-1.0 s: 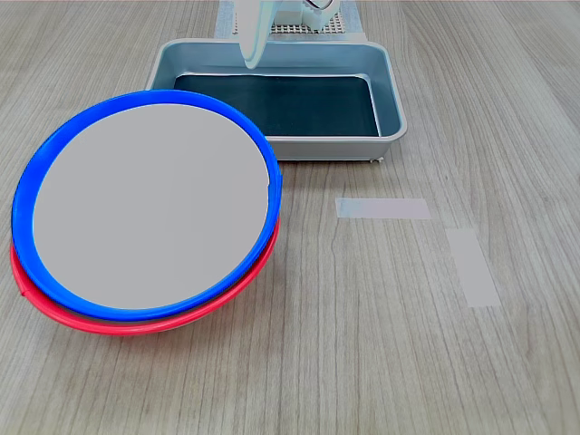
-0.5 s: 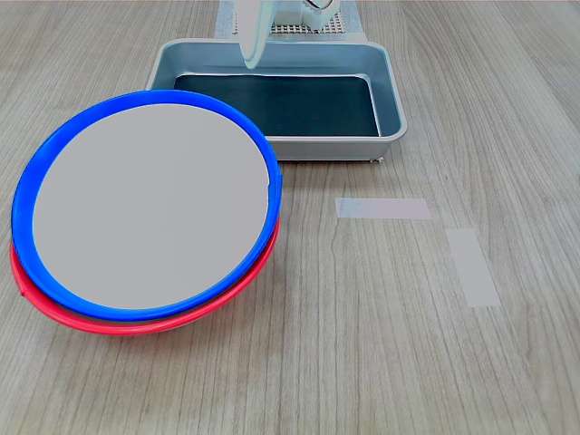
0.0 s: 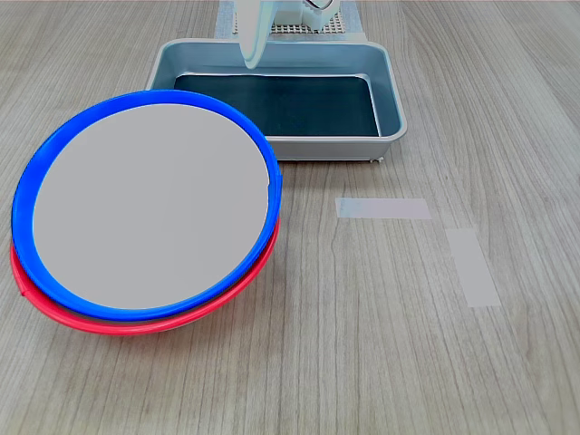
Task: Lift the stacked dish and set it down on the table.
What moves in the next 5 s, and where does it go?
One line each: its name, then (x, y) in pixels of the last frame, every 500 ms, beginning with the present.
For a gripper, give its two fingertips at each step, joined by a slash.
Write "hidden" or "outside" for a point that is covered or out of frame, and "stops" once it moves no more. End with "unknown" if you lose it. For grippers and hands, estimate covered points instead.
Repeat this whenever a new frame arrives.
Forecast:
blue-rimmed white bowl: (147, 207) (147, 207) (147, 207) (147, 207) (148, 206) (163, 167) (412, 180) (469, 235) (435, 230) stops
white robot gripper: (250, 67)/(247, 59) (250, 67)/(247, 59) (247, 43)/(245, 32) (206, 72)/(203, 66) (182, 123)/(176, 125) (185, 92)/(179, 92) (334, 95)/(344, 97) (385, 159)/(402, 161) (353, 168)/(367, 172) (332, 148)/(345, 152) (297, 84)/(302, 81)

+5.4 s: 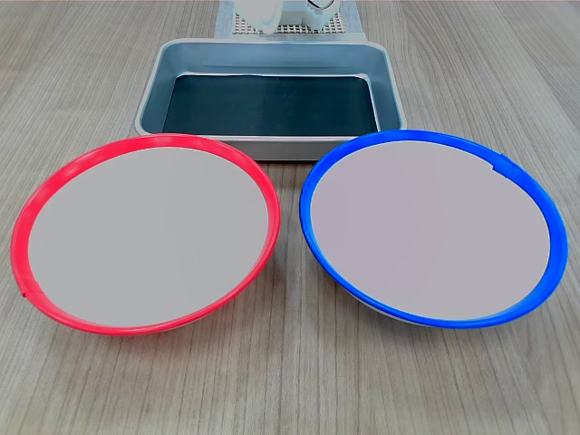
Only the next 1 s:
white robot gripper: (269, 34)/(267, 24) (278, 56)/(276, 47) (284, 70)/(282, 61)

